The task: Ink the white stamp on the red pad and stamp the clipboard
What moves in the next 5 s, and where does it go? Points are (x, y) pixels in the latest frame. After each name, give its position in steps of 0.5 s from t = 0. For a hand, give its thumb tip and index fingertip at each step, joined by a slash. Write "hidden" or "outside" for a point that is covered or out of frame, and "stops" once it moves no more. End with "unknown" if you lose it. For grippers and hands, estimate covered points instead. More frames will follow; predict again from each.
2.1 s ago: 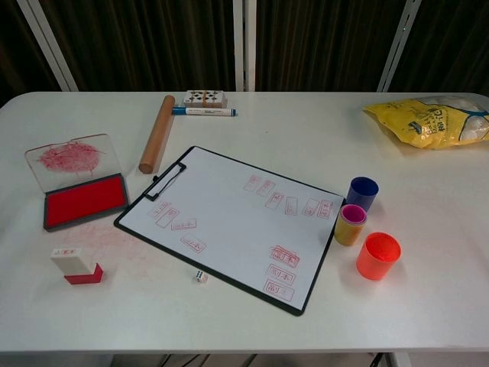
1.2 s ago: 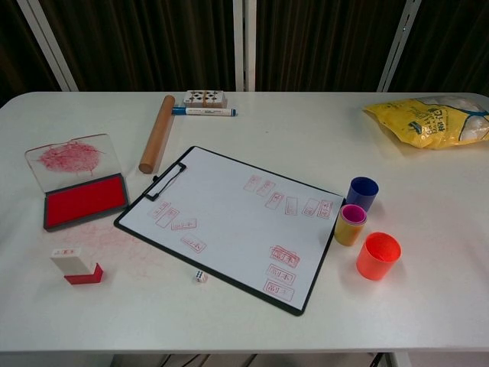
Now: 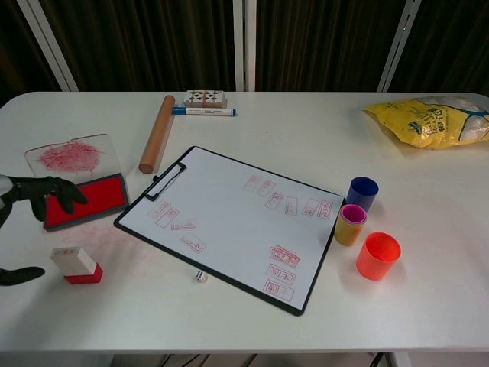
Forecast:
white stamp with red base: (77, 266) (77, 266) (80, 262) (84, 256) (84, 256) (84, 256) (84, 257) (82, 255) (79, 233) (75, 189) (76, 181)
five-fingered robot hand: (44, 271)/(86, 202) (61, 270)/(98, 211) (68, 261)/(99, 210) (73, 255)/(97, 217) (77, 258)/(94, 236) (76, 258)/(87, 242) (80, 260)/(89, 245) (81, 257)/(88, 242) (79, 234)/(85, 219) (75, 187)/(79, 172) (78, 177)/(81, 165)

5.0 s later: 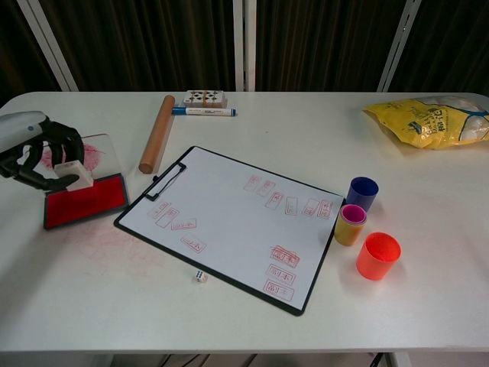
white stamp with red base: (76, 181) (81, 186) (82, 189) (90, 185) (137, 168) (188, 171) (198, 172) (198, 174) (198, 175) (199, 164) (161, 162)
five-fingered robot hand: (78, 177)/(81, 165) (83, 183)/(86, 171) (85, 187)/(89, 174) (93, 184)/(97, 171) (139, 168)/(144, 153) (192, 170)/(195, 156) (204, 172)/(207, 157) (203, 174)/(206, 159) (203, 176)/(206, 161) (204, 165)/(206, 150) (165, 162)/(168, 146)

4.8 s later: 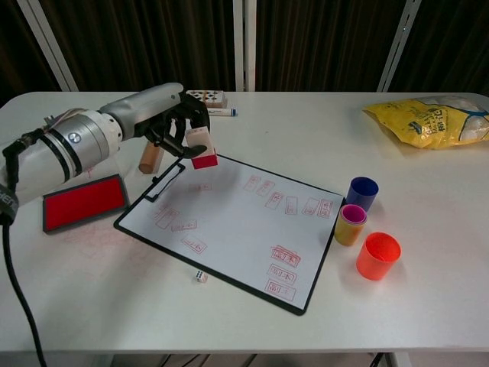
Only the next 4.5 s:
white stamp with red base: (202, 148) (101, 183) (48, 212) (64, 225) (70, 228) stops
five-fingered robot hand: (206, 148)/(208, 132) (105, 183)/(108, 167) (52, 213)/(55, 196) (68, 227)/(70, 210) (74, 230)/(77, 213) (73, 232)/(76, 215) (71, 234)/(74, 216) (67, 241)/(78, 218) (44, 232)/(62, 201) outside

